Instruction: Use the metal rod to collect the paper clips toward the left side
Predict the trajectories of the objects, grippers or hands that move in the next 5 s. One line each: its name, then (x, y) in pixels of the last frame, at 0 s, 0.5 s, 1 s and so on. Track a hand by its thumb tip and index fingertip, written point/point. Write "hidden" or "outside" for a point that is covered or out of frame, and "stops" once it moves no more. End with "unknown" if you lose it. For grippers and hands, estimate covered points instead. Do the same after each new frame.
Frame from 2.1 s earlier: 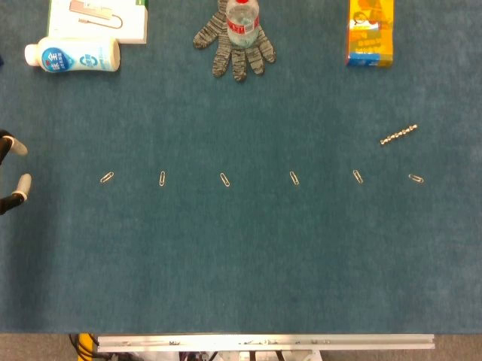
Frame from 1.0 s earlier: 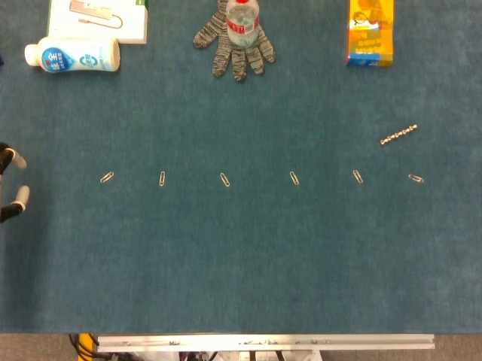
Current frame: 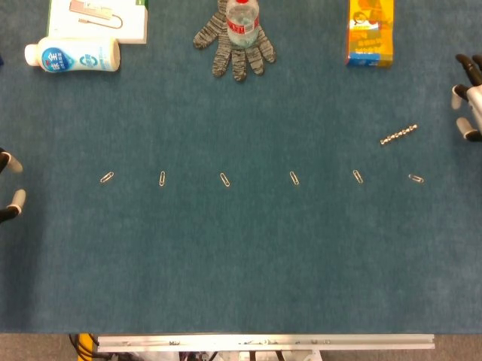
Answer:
beaded metal rod: (398, 135) (398, 135) (398, 135) (398, 135) (398, 135) (398, 135) (398, 135) (399, 135) (400, 136) (403, 135) (426, 153)
right robot hand: (459, 120)/(456, 108) (437, 126)/(432, 114) (419, 130)/(414, 120) (415, 132)/(410, 123) (413, 131)/(407, 121) (410, 134)/(406, 124) (409, 134)/(404, 124) (409, 134)/(405, 125) (410, 136)/(409, 129) (415, 136)/(413, 129) (439, 154)/(438, 146)

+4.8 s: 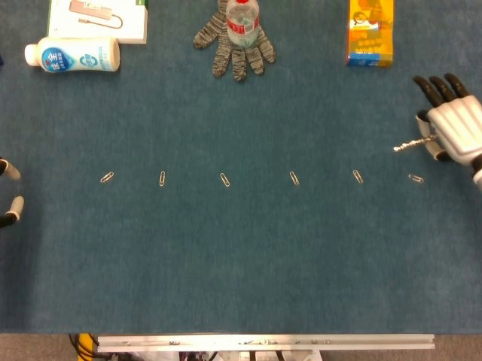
beaded metal rod: (415, 143) (442, 168) (448, 177) (441, 174) (422, 164) (395, 159) (377, 163) (368, 161) (348, 158) (327, 158) (309, 163)
silver paper clip: (416, 178) (416, 178) (416, 178) (418, 175) (401, 166) (374, 162) (356, 167) (346, 166) (327, 164) (305, 165) (287, 170)
silver paper clip: (358, 177) (358, 177) (358, 177) (358, 177) (358, 177) (358, 177) (357, 176) (351, 174) (331, 171) (310, 171) (292, 177)
left robot hand: (21, 197)/(19, 178) (23, 198)/(22, 178) (22, 198)/(21, 179) (21, 200)/(20, 180) (19, 202)/(18, 182) (16, 203)/(14, 183) (11, 206)/(9, 186) (11, 206)/(8, 187) stops
right robot hand: (428, 144)/(426, 136) (456, 168)/(455, 161) (461, 178)/(460, 170) (455, 176)/(454, 168) (435, 165)/(434, 158) (408, 159)/(407, 152) (390, 163)/(387, 156) (380, 161)/(377, 154) (361, 158)/(358, 150) (339, 158)/(336, 150) (322, 162)/(319, 155)

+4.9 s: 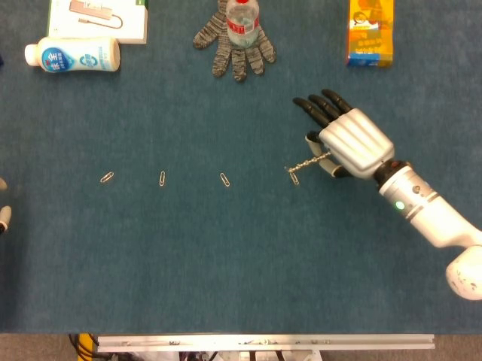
beaded metal rod: (309, 162) (309, 164) (313, 170) (308, 172) (288, 178) (274, 196) (271, 198) stops
silver paper clip: (287, 169) (288, 171) (293, 177) (287, 178) (266, 185) (253, 205) (251, 197) stops
silver paper clip: (292, 176) (293, 178) (298, 183) (293, 185) (273, 192) (260, 211) (253, 189) stops
silver paper clip: (294, 178) (294, 178) (294, 178) (291, 178) (270, 185) (257, 203) (252, 196) stops
left robot hand: (8, 208)/(5, 188) (8, 208)/(6, 189) (8, 209)/(6, 190) (8, 210)/(6, 191) (8, 211)/(5, 191) (6, 211)/(4, 192) (7, 213)/(4, 194) (19, 201)/(17, 181) (81, 188)/(85, 163) (138, 185)/(149, 153) (174, 203)/(194, 166)
right robot hand: (322, 162)/(319, 155) (322, 164)/(319, 156) (324, 170)/(321, 163) (320, 172)/(316, 165) (300, 178)/(297, 170) (286, 195)/(281, 188) (292, 215)/(254, 170) (330, 182)/(297, 127) (417, 155)/(403, 93) (478, 138)/(476, 70) outside

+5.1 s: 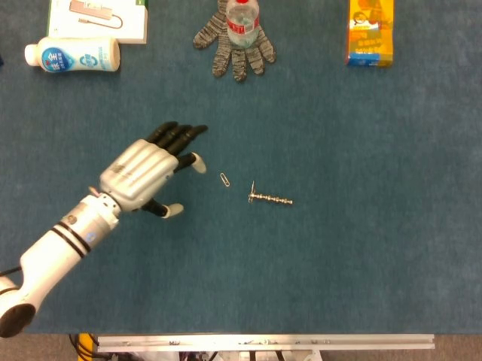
left robot hand: (182, 208)/(204, 171) (206, 201)/(228, 168) (224, 203)/(242, 174) (238, 207)/(251, 182) (246, 209)/(257, 186) (256, 209)/(265, 187) (261, 208)/(269, 188) (264, 205)/(271, 189) (268, 204)/(273, 190) stops

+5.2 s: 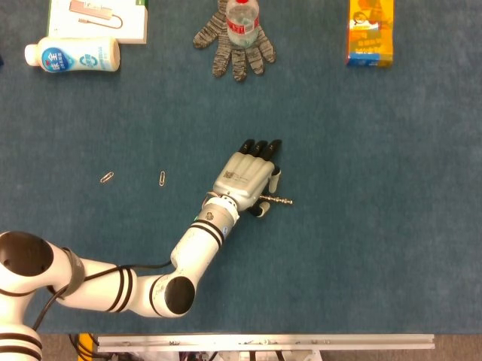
beaded metal rod: (271, 199) (271, 199) (271, 199) (272, 199) (269, 199) (264, 196) (247, 184) (223, 178) (221, 177) (237, 178) (249, 174)
silver paper clip: hidden hidden hidden hidden hidden hidden hidden hidden hidden (216, 182) (228, 179)
silver paper clip: hidden hidden hidden hidden hidden hidden hidden hidden hidden (215, 176) (225, 173)
silver paper clip: hidden hidden hidden hidden hidden hidden hidden hidden hidden (216, 181) (228, 178)
left robot hand: (268, 204)/(272, 192) (269, 204)/(271, 193) (268, 203)/(269, 194) (268, 202)/(268, 196) (265, 201)/(265, 195) (261, 200)/(259, 193) (245, 189)/(243, 182) (221, 182)/(218, 175) (218, 181)/(216, 174) (233, 184)/(231, 176) (246, 180)/(242, 172)

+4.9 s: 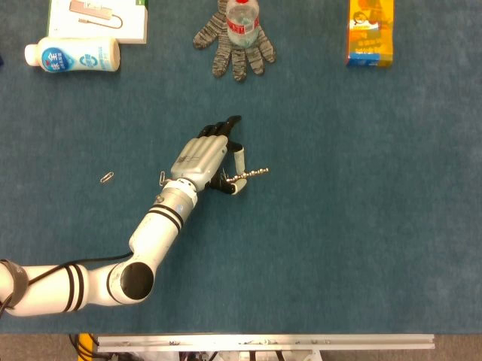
beaded metal rod: (248, 175) (251, 171) (248, 169) (242, 163) (240, 160) (219, 159) (212, 173) (211, 180) (209, 183) (203, 182) (174, 176)
silver paper clip: (227, 180) (230, 177) (227, 176) (222, 171) (219, 168) hidden hidden hidden hidden hidden hidden
silver paper clip: (224, 174) (228, 171) (225, 171) (220, 166) (217, 164) hidden hidden hidden hidden hidden hidden
silver paper clip: (227, 179) (230, 177) (227, 175) (222, 171) (219, 168) hidden hidden hidden hidden hidden hidden
silver paper clip: hidden hidden hidden hidden (224, 180) (224, 180) (224, 180) (224, 180) (224, 180) (218, 178) (187, 172)
left robot hand: (245, 180)/(241, 173) (248, 177)/(243, 170) (245, 175)/(240, 169) (241, 169)/(235, 164) (238, 166)/(232, 162) (217, 165)/(212, 160) (208, 179)/(205, 173) (207, 186)/(205, 180) (206, 189)/(203, 183) (200, 188)/(197, 182) (171, 183)/(167, 176)

